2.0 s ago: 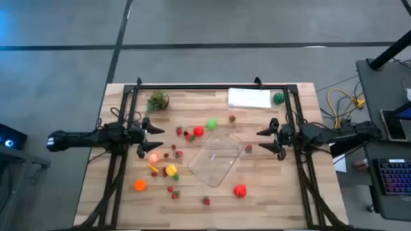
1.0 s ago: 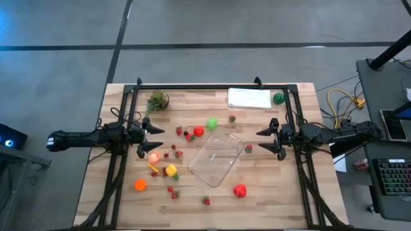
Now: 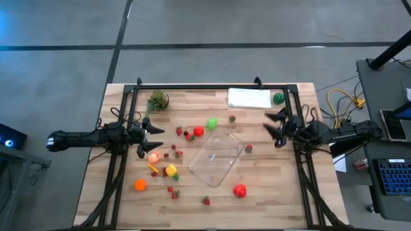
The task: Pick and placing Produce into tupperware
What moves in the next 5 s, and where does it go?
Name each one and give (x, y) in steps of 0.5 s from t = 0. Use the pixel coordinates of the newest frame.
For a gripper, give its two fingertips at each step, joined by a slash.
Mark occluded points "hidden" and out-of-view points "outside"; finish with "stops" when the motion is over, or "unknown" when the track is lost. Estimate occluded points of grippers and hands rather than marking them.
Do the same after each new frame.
robot's left gripper: (165, 134)/(165, 144) (165, 132)/(165, 144) (155, 120)/(158, 134) (144, 100)/(140, 101) (155, 109)/(159, 114) (160, 111)/(166, 113) (173, 108)/(178, 113) (170, 116)/(177, 122) (165, 111)/(172, 119) (161, 103)/(170, 112) (164, 105)/(172, 114)
robot's right gripper: (262, 123)/(264, 113) (270, 115)/(266, 111) (261, 106)/(260, 100) (249, 98)/(255, 98) (253, 87)/(263, 87) (265, 82)/(276, 81) (274, 84)/(285, 85) (273, 95)/(283, 98) (277, 97)/(284, 104) (275, 93)/(282, 100) (277, 93)/(286, 102)

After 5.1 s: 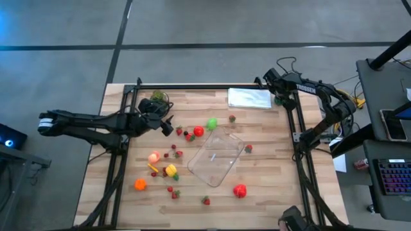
small green toy watermelon: (279, 100) (280, 100) (280, 101) hidden hidden (228, 141) (214, 159) (206, 170) (212, 176) stops
robot's left gripper: (165, 106)/(173, 114) (164, 104)/(173, 113) (165, 104)/(173, 113) (165, 104)/(173, 113) (165, 104)/(173, 113) (170, 113)/(177, 123) (172, 116)/(178, 126) (175, 113)/(181, 123) (157, 133)/(161, 143) (143, 164)/(144, 174) (139, 182)/(138, 195)
robot's right gripper: (276, 95)/(284, 104) (277, 98)/(285, 107) (277, 99)/(285, 106) (273, 98)/(281, 105) (242, 106)/(250, 109) (227, 142)/(236, 141) (218, 143)/(230, 133) (228, 126)/(243, 125) (233, 123)/(248, 121) stops

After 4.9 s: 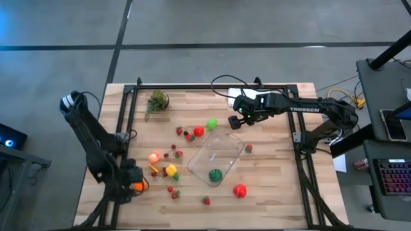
toy orange: (140, 185) (140, 185) (140, 185) (145, 181) (166, 171) (187, 160) (200, 161) (199, 171) stops
robot's left gripper: (138, 182)/(137, 194) (140, 179)/(140, 192) (140, 178)/(141, 190) (143, 180)/(144, 189) (156, 180)/(158, 189) (194, 150)/(197, 160) (203, 158)/(207, 167) (195, 151)/(200, 162) (172, 144)/(179, 154) (169, 143)/(173, 157) (164, 149)/(168, 163)
robot's right gripper: (233, 125)/(246, 121) (232, 125)/(245, 121) (231, 124)/(244, 120) (232, 132)/(244, 126) (238, 148)/(245, 134) (255, 159)/(261, 145) (256, 157)/(262, 143) (254, 159)/(259, 149) (264, 152)/(277, 149) (259, 162)/(264, 148) (247, 152)/(250, 138)

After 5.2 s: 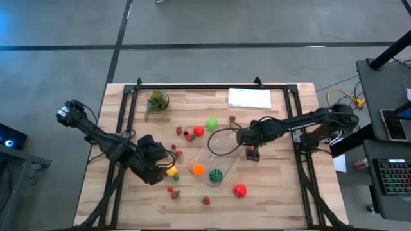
robot's right gripper: (248, 152)/(250, 137) (246, 154)/(248, 140) (246, 155)/(249, 142) (246, 152)/(249, 142) (248, 150)/(250, 144) (258, 149)/(259, 143) (258, 155)/(259, 142) (254, 154)/(256, 142) (254, 154)/(255, 148) (250, 152)/(251, 148) (241, 147)/(242, 141)

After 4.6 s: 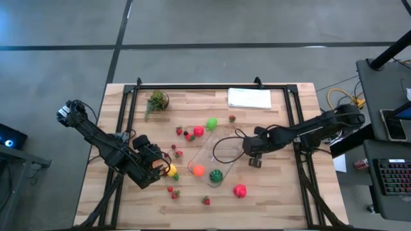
pink toy peach: hidden hidden (155, 157) hidden hidden hidden hidden hidden hidden hidden (170, 145)
robot's left gripper: (158, 150)/(163, 164) (159, 149)/(164, 163) (159, 149)/(164, 163) (149, 140)/(158, 149) (146, 150)/(155, 157) (145, 153)/(156, 157) (150, 156)/(161, 157) (148, 158)/(160, 159) (147, 157)/(158, 159) (150, 156)/(159, 158) (162, 151)/(169, 154)
robot's right gripper: (250, 152)/(251, 147) (236, 147)/(237, 142) (222, 153)/(225, 142) (229, 118)/(240, 111) (231, 111)/(243, 105) (233, 108)/(245, 102) (238, 111)/(249, 104) stops

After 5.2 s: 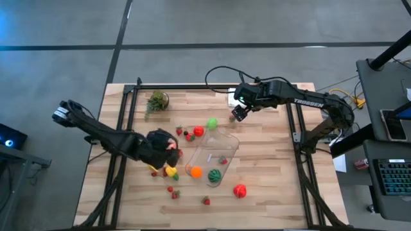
pink toy peach: (170, 145) (197, 150) (206, 155) (208, 164) (215, 158) stops
robot's left gripper: (175, 145)/(181, 150) (199, 146)/(202, 155) (208, 151)/(210, 160) (208, 151)/(213, 163) (207, 147)/(212, 160) (205, 145)/(211, 157) (201, 139)/(206, 152) (200, 139)/(206, 152) (199, 142)/(204, 154) (191, 144)/(196, 156) (186, 143)/(192, 155)
robot's right gripper: (239, 110)/(250, 102) (254, 107)/(266, 100) (255, 123)/(266, 115) (249, 130)/(259, 122) (249, 130)/(259, 122) (249, 130)/(259, 121) (249, 129)/(259, 120) (249, 129)/(259, 120) (253, 133)/(263, 124) (254, 167)/(261, 157) (247, 186)/(255, 177)

